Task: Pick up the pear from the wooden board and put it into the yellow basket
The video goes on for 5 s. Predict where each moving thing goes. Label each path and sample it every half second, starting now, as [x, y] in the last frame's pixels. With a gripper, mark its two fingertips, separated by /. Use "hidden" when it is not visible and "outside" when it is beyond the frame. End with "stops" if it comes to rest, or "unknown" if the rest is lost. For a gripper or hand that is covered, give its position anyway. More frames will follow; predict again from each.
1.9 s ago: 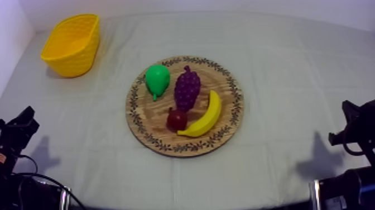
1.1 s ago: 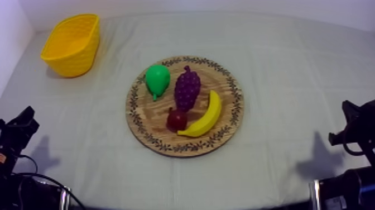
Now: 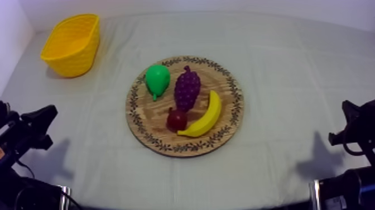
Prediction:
robot's left gripper: [57, 111]/[57, 111] [60, 93]/[60, 93] [83, 78]/[83, 78] [116, 52]/[116, 52] [130, 47]/[135, 47] [126, 45]/[146, 46] [115, 48]/[155, 49] [123, 61]/[162, 64] [135, 76]/[171, 80] [140, 80]/[173, 85] [145, 84]/[169, 88]

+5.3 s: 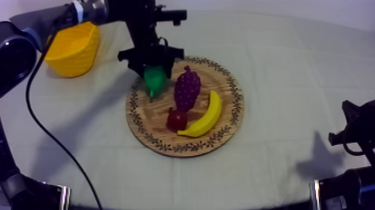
green pear: [155, 77] [150, 46] [139, 26] [108, 17] [71, 11] [50, 11] [55, 24] [62, 36] [69, 40] [83, 40] [79, 44]
robot's left gripper: [143, 78]/[167, 82] [137, 47]/[164, 51] [126, 28]/[154, 30] [98, 21]/[123, 21] [62, 15]/[84, 13] [41, 15]/[62, 11] [48, 29]/[68, 25] [57, 42]/[76, 39] [57, 45]/[77, 42] [53, 45]/[81, 39] [51, 41]/[79, 36]

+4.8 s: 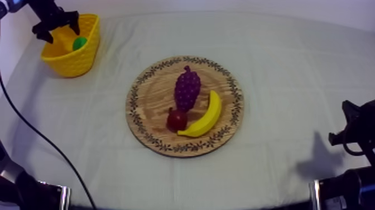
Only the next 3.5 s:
robot's left gripper: [53, 44]/[80, 39] [47, 33]/[76, 27] [41, 27]/[64, 23] [35, 37]/[51, 34] [30, 59]/[35, 59] [21, 74]/[22, 74] [16, 90]/[16, 90] [25, 107]/[25, 107]

